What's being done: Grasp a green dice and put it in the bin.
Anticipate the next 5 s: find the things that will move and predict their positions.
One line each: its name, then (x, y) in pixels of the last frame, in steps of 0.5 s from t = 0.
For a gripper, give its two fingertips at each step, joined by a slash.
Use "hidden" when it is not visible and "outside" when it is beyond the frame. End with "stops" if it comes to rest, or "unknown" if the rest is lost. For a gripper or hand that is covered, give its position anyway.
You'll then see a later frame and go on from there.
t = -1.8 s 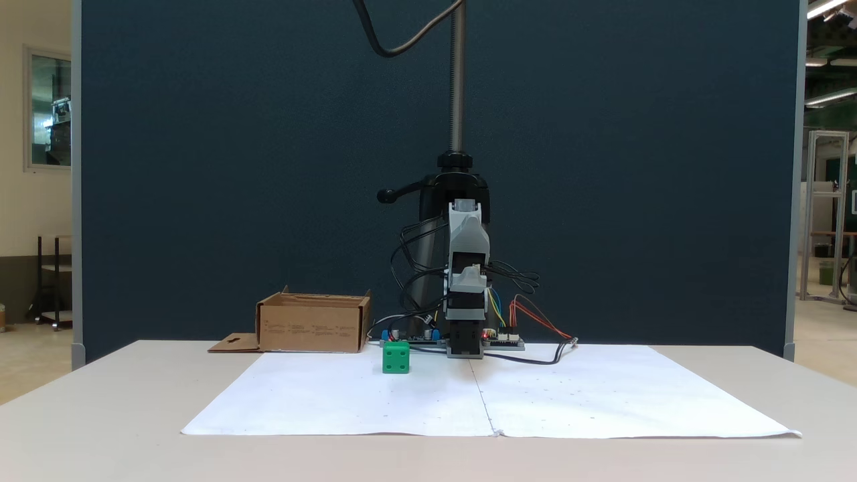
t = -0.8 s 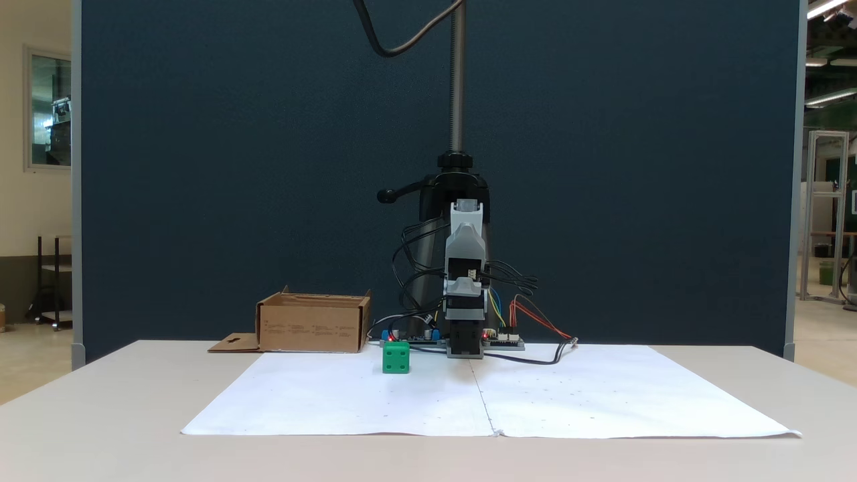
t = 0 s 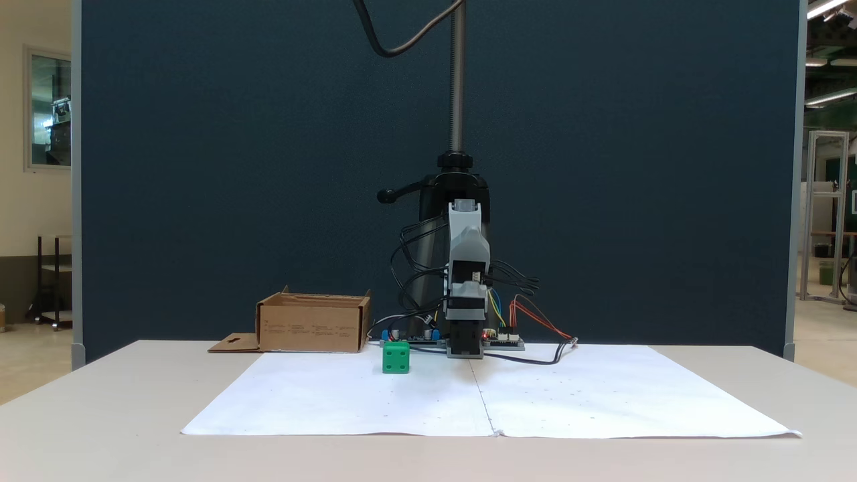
robot gripper: (473, 234)/(471, 287) (471, 291)/(470, 348) (468, 296)/(466, 334) (463, 306)/(461, 329) (448, 307)/(447, 323) (429, 301)/(430, 314) (417, 309)/(420, 317) (404, 315)/(410, 318) (393, 317)/(399, 319) (394, 328)/(399, 328) (393, 335)/(400, 333)

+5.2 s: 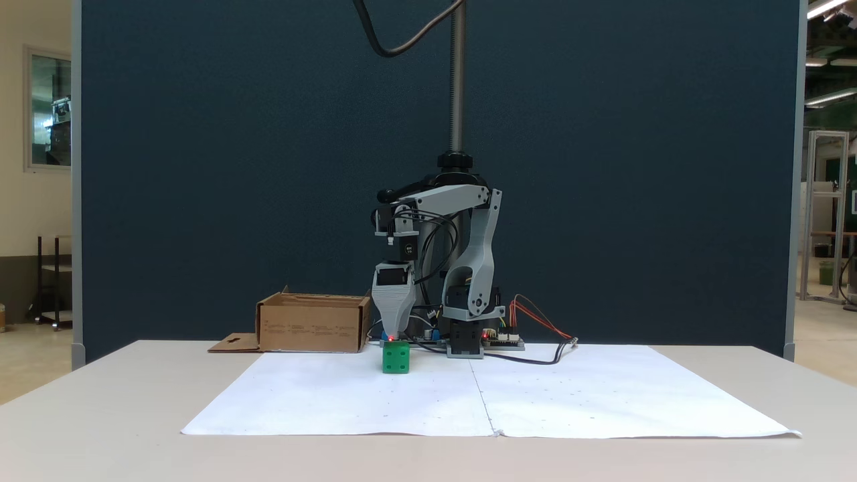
green dice: (396, 357) (396, 357) (396, 357) (396, 357) (396, 357) (396, 357) (396, 357) (396, 357) (396, 357) (396, 357) (388, 330)
robot gripper: (392, 337)/(400, 335) (392, 340)/(400, 337) (390, 343)/(399, 340) (394, 352)/(402, 351) (393, 357)/(402, 356) (390, 360)/(399, 358) (389, 362)/(398, 360) (389, 367)/(399, 363) (389, 372)/(398, 366) (390, 374)/(398, 366) (379, 346)/(391, 342)

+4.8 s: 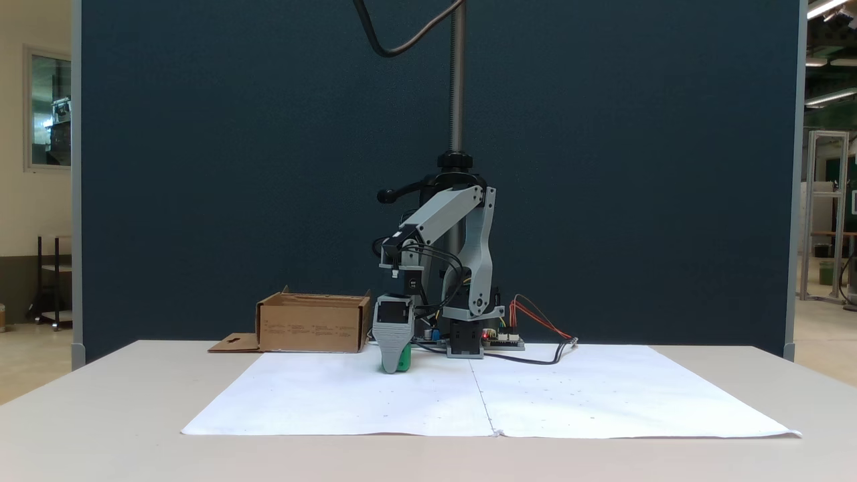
green dice: (395, 357) (378, 289) (349, 279) (324, 274) (313, 289) hidden hidden hidden hidden hidden hidden
robot gripper: (390, 374)/(398, 367) (363, 304)/(380, 304) (332, 289)/(357, 293) (306, 281)/(336, 288) (289, 287)/(320, 299) (255, 247)/(288, 278) (319, 204)/(344, 258) (429, 212)/(435, 275) (471, 248)/(471, 305) (473, 274)/(472, 328) (472, 265)/(472, 319)

